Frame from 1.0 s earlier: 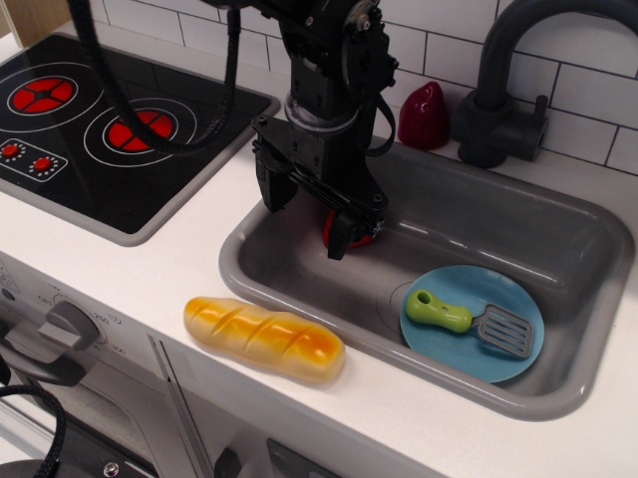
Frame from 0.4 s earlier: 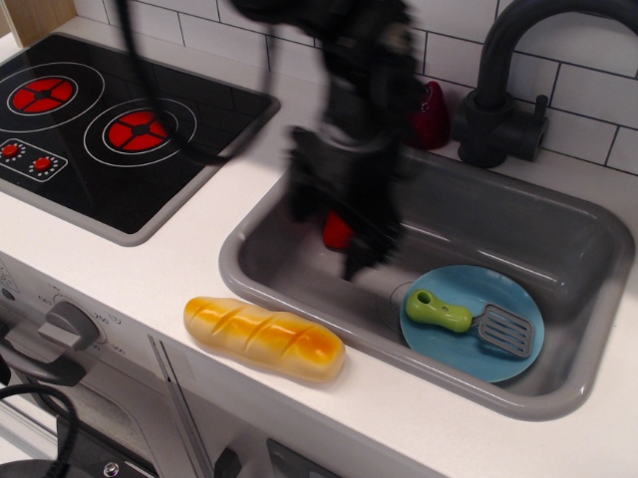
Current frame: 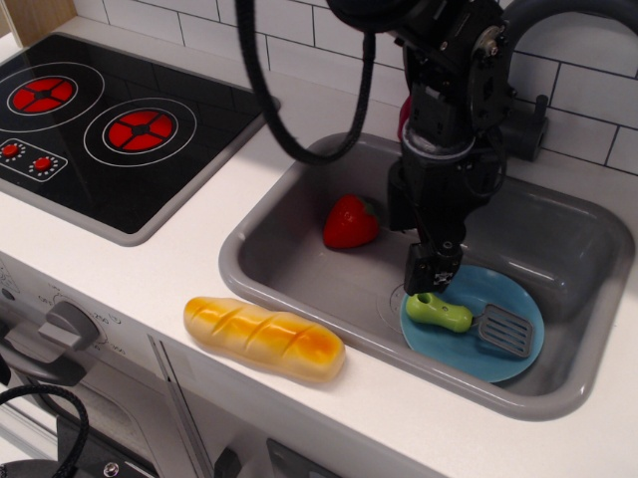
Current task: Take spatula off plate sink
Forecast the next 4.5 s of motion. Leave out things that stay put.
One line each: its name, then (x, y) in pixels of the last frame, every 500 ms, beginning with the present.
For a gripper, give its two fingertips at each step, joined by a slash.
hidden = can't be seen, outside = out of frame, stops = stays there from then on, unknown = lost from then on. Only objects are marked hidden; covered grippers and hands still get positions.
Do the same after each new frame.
green-handled gray spatula: (470, 322) (470, 322) (470, 322) (470, 322) (474, 320) (468, 310) (398, 269) (361, 286) (347, 304) (346, 304)
black robot gripper: (398, 230)/(414, 292) (465, 273)/(461, 336) (450, 274)/(445, 334) (446, 287)/(439, 346) (454, 301)/(450, 345) (446, 306)/(448, 331) (377, 272)/(382, 294) (340, 292)/(351, 314) (317, 292)/(341, 322) (305, 269)/(338, 316)

